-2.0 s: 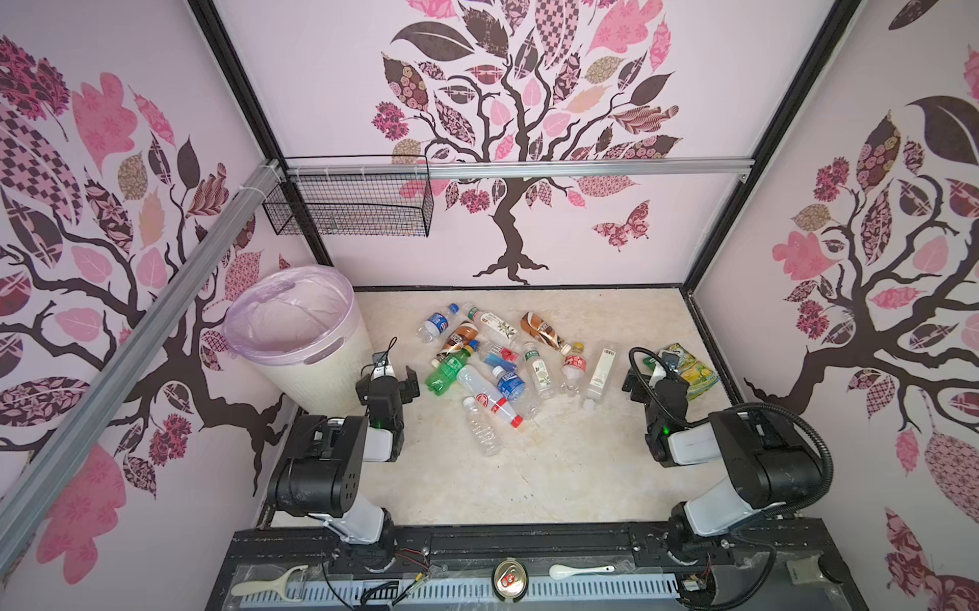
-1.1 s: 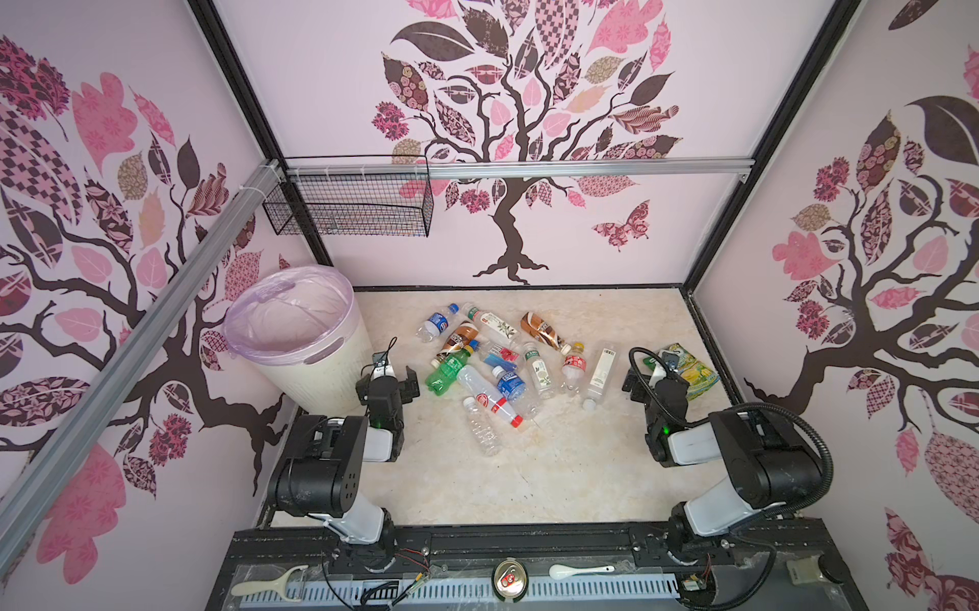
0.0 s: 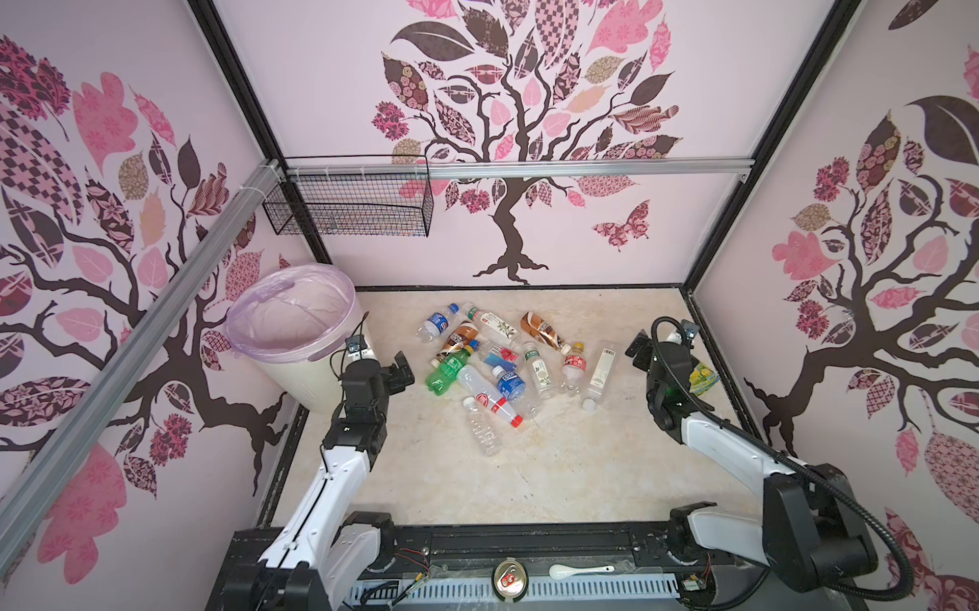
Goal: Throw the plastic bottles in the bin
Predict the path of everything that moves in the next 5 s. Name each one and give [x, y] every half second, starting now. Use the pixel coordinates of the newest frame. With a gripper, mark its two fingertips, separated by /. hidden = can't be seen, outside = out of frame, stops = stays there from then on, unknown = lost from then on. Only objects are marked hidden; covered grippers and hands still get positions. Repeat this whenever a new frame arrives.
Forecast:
white bin with purple liner: [301, 339] [301, 339] [301, 339] [301, 339] [302, 339] [304, 341] [320, 342] [336, 339] stops
robot's left gripper: [365, 366]/[404, 354] [359, 325]/[407, 312] [330, 271]/[379, 258] [318, 294]/[359, 274] [338, 306]/[362, 294] [355, 301]/[359, 299] [375, 300]/[377, 299] [388, 293]/[391, 292] [366, 296]/[404, 277] [368, 295]/[412, 277] [423, 354]/[470, 355]
robot's right gripper: [639, 331]/[676, 348] [605, 298]/[645, 311] [582, 300]/[621, 309] [573, 306]/[612, 311] [564, 310]/[602, 313] [564, 308]/[602, 311] [565, 312]/[604, 315] [568, 317]/[607, 320] [571, 318]/[610, 322] [590, 325]/[627, 337] [592, 359]/[629, 373]

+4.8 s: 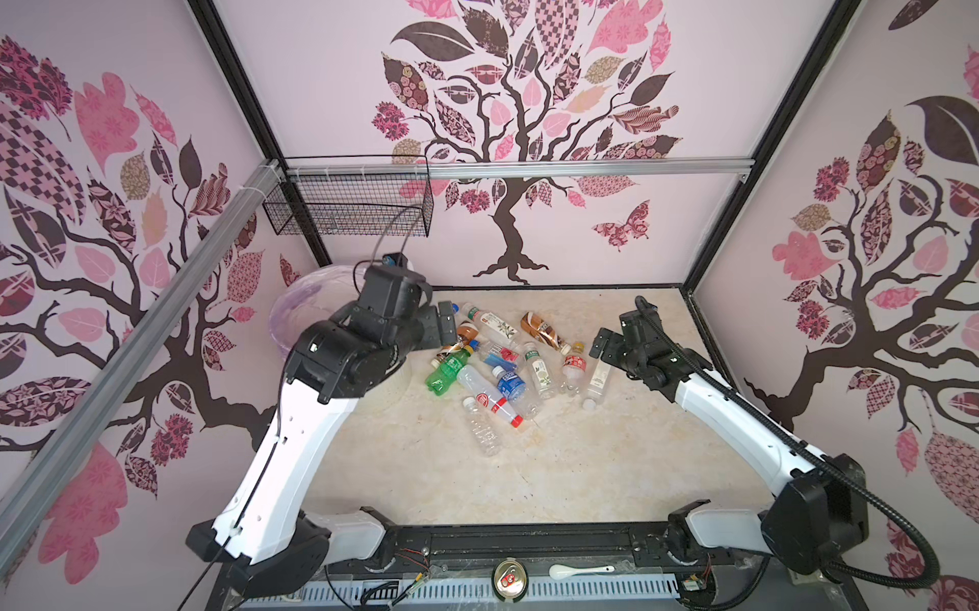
clear square bottle with white label: [600, 376] [600, 376] [603, 377] [606, 379] [604, 362] [568, 312] [560, 303] [553, 293] [548, 290] [535, 288] [477, 263]
robot's left gripper: [403, 323]/[452, 318] [434, 359]/[479, 362] [450, 352]/[492, 359] [453, 339]/[494, 352] [483, 347]/[523, 359] [512, 352]/[549, 354] [514, 330]/[547, 318] [522, 323]/[552, 314] [528, 319]/[548, 313] [523, 321]/[543, 315] [478, 314]/[501, 309]
robot's right gripper: [595, 341]/[631, 357] [591, 362]/[626, 375] [588, 369]/[618, 378] [598, 370]/[614, 376] [594, 354]/[610, 362] [550, 301]/[565, 311] [539, 296]/[552, 307] [534, 281]/[546, 292] [528, 281]/[540, 292] [523, 280]/[541, 296] [526, 260]/[551, 283]

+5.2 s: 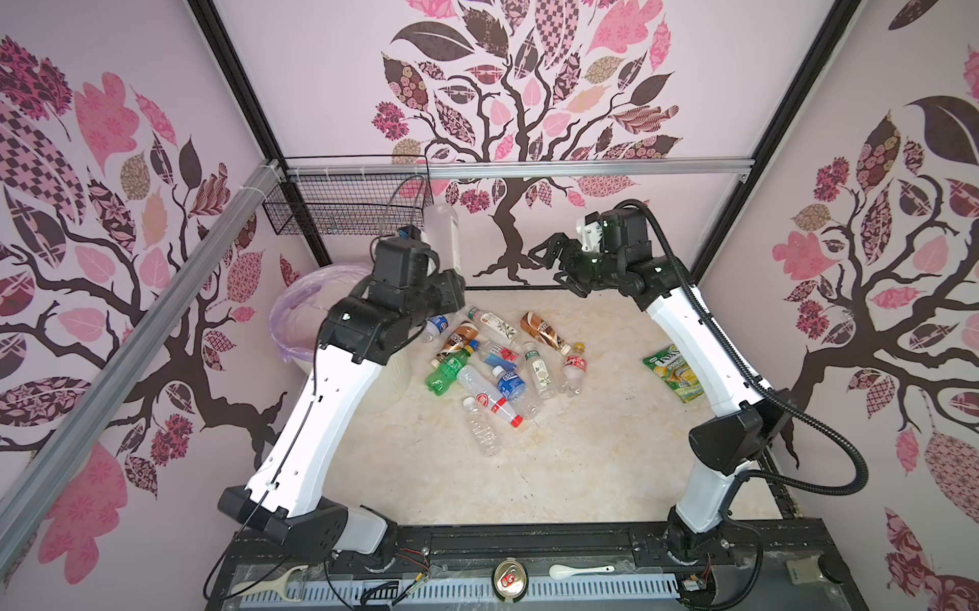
clear square bottle with white label: [444, 247] [317, 180] hidden hidden hidden hidden hidden hidden hidden hidden hidden
red-label bottle with yellow cap: [574, 370] [574, 370] [574, 370] [574, 370] [574, 370] [574, 370] [573, 368] [573, 360] [576, 343] [556, 323] [530, 322]
robot's left gripper: [434, 287]/[460, 281] [302, 231]/[337, 219] [327, 301]/[369, 275] [408, 314]/[450, 295] [486, 350]/[527, 345] [510, 367]/[548, 361] [515, 371]/[554, 365] [508, 366]/[545, 358] [508, 342]/[543, 327] [508, 322]/[536, 296] [504, 306]/[527, 282]
robot's right gripper: [528, 254]/[553, 277] [517, 271]/[544, 292] [522, 271]/[548, 292] [533, 297]/[564, 314] [567, 365]/[602, 379] [563, 376]/[592, 387] [562, 386]/[587, 394] [563, 386]/[584, 392] [565, 371]/[586, 376] [545, 346]/[566, 351] [519, 349]/[540, 351]

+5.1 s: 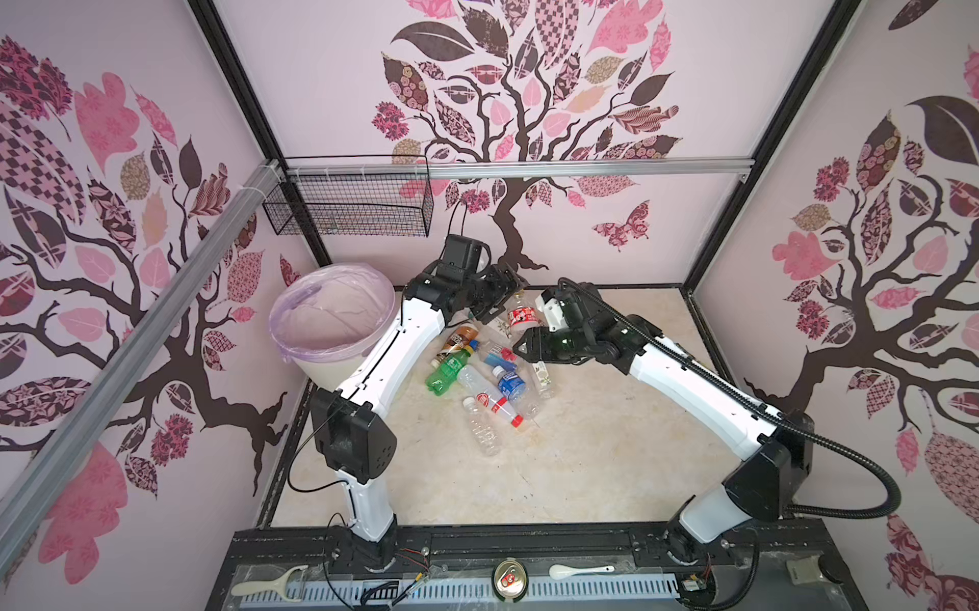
red-label bottle with yellow cap: [525, 322] [517, 319] [515, 318] [484, 302] [416, 265] [323, 206] hidden hidden hidden hidden hidden
robot's left gripper: [504, 306]/[526, 283] [506, 300]/[519, 289] [506, 298]/[514, 291] [488, 286]/[497, 278] [382, 234]/[392, 225] [241, 151]/[259, 140] [292, 265]/[319, 245] [350, 254]/[392, 224] [445, 328]/[486, 311] [462, 374]/[500, 358] [467, 383]/[506, 369]
robot's right gripper: [515, 349]/[535, 350] [510, 349]/[530, 350] [511, 349]/[531, 349] [503, 333]/[536, 331] [498, 292]/[532, 291] [479, 295]/[513, 293] [480, 298]/[514, 296] [489, 323]/[523, 322] [540, 351]/[576, 353] [537, 378]/[569, 379] [530, 380]/[556, 380]

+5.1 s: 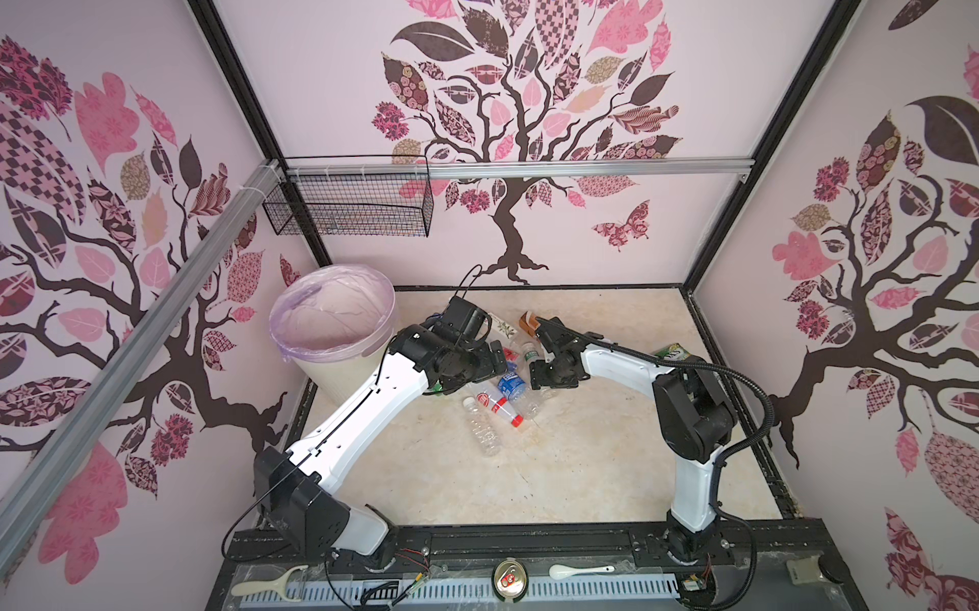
pale-label bottle with green neck: [538, 371] [543, 363] [540, 335] [527, 319] [512, 311] [506, 311] [498, 310] [462, 290] [391, 228] [350, 191] hidden
robot's left gripper: [467, 380]/[506, 366] [471, 371]/[507, 354] [460, 322]/[488, 295] [482, 299]/[507, 270] [490, 295]/[512, 273] [500, 293]/[513, 283] [497, 289]/[509, 280] [446, 261]/[460, 252] [344, 179]/[364, 169] [266, 167]/[290, 154] [311, 251]/[352, 224]
robot's right gripper: [532, 383]/[557, 383] [537, 384]/[557, 382] [534, 356]/[553, 356] [512, 337]/[532, 336] [505, 336]/[524, 335] [503, 336]/[522, 334] [503, 331]/[530, 329] [502, 324]/[536, 323] [489, 262]/[523, 263] [483, 262]/[517, 263] [479, 285]/[513, 285]

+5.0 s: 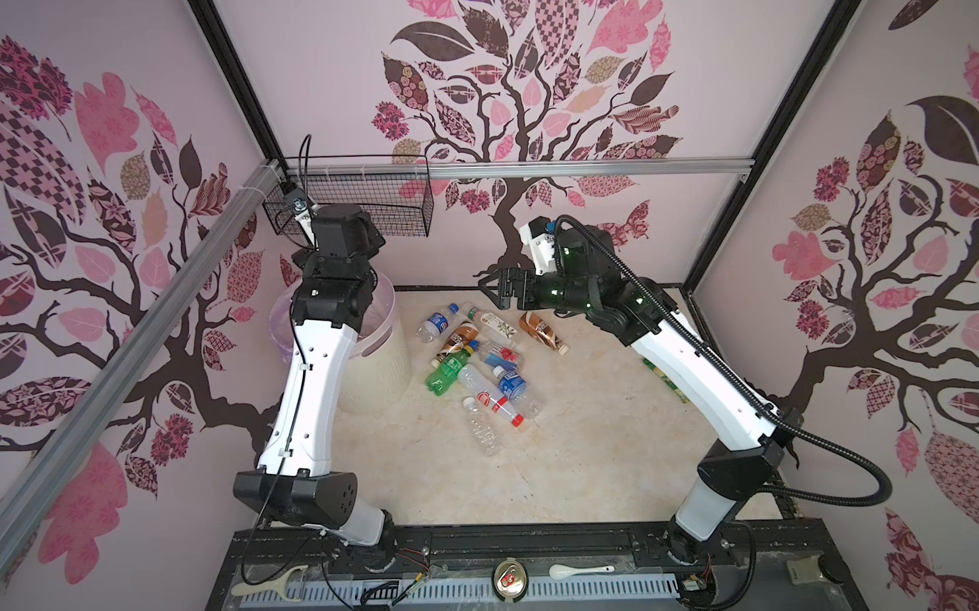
blue-label bottle with white cap: [516, 391] [516, 391] [516, 391] [516, 390] [516, 390] [517, 389] [521, 387] [524, 373] [525, 350] [526, 331] [526, 328]
robot's left gripper: [312, 247]/[355, 219] [409, 249]/[453, 231] [447, 332]/[485, 318] [462, 381]/[495, 364] [459, 397]/[491, 377] [456, 397]/[487, 377] [454, 395]/[485, 375] [462, 383]/[491, 360] [476, 337]/[503, 312] [492, 304]/[512, 284] [504, 303]/[518, 289]
robot's right gripper: [479, 285]/[513, 284] [507, 312]/[541, 314] [541, 372]/[576, 372] [524, 401]/[557, 397] [519, 409]/[548, 401] [522, 411]/[544, 405] [523, 412]/[544, 406] [529, 401]/[550, 396] [529, 374]/[550, 370] [527, 361]/[549, 358] [526, 353]/[548, 351]

